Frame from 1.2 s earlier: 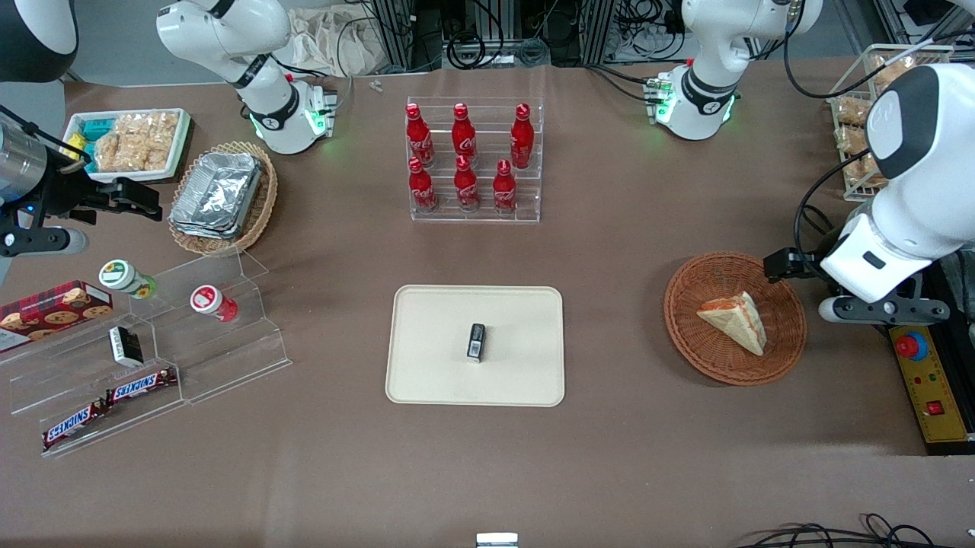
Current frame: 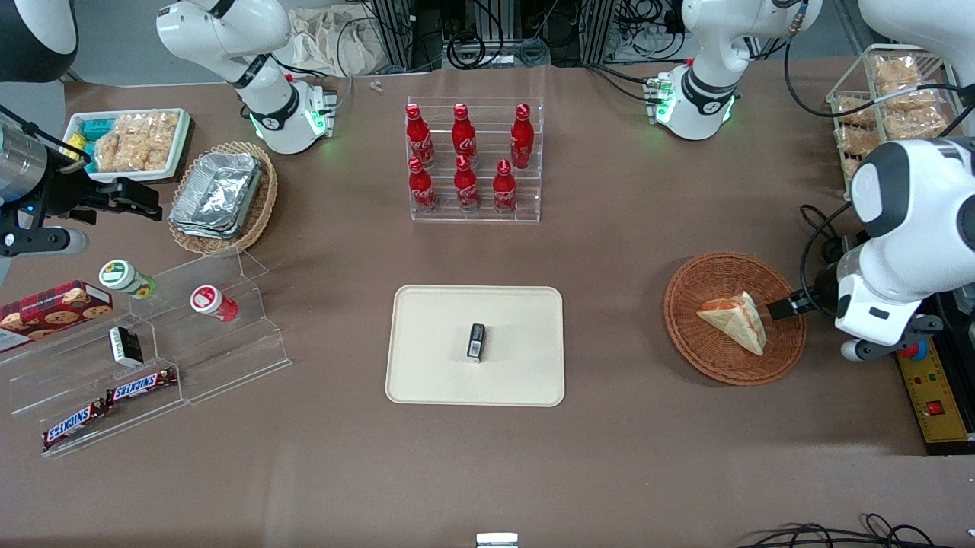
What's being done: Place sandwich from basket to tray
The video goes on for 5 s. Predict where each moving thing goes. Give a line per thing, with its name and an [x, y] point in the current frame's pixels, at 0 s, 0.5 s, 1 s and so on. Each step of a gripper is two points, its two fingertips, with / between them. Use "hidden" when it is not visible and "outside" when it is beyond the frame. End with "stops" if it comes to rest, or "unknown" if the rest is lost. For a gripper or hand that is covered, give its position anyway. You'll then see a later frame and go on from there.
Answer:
wrapped triangular sandwich: [737, 320] [737, 320] [737, 320] [737, 320] [738, 320] [745, 324] [763, 334] [733, 345] [644, 356] hidden hidden
gripper: [776, 320]/[821, 300] [757, 332]/[787, 301] [743, 332]/[769, 300] [735, 331]/[757, 299] [737, 330]/[751, 307] [743, 327]/[748, 320] [768, 334]/[772, 328] [758, 349]/[763, 343] [615, 357]/[623, 354] [543, 339]/[550, 339] [539, 335]/[548, 335]

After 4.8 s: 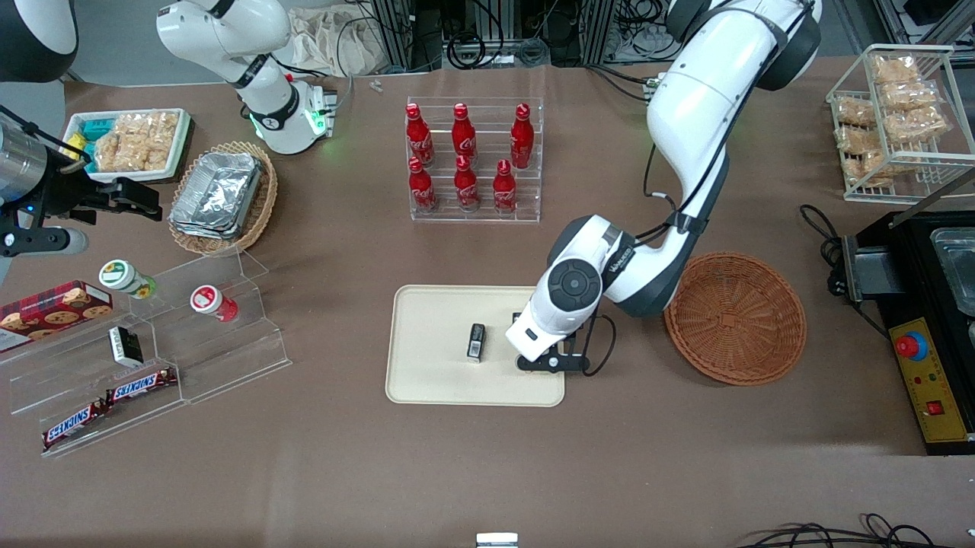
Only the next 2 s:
gripper: [537, 335]/[545, 335] [532, 337]/[554, 338] [533, 343]/[578, 344] [616, 323]/[668, 317] [701, 274]/[756, 267]

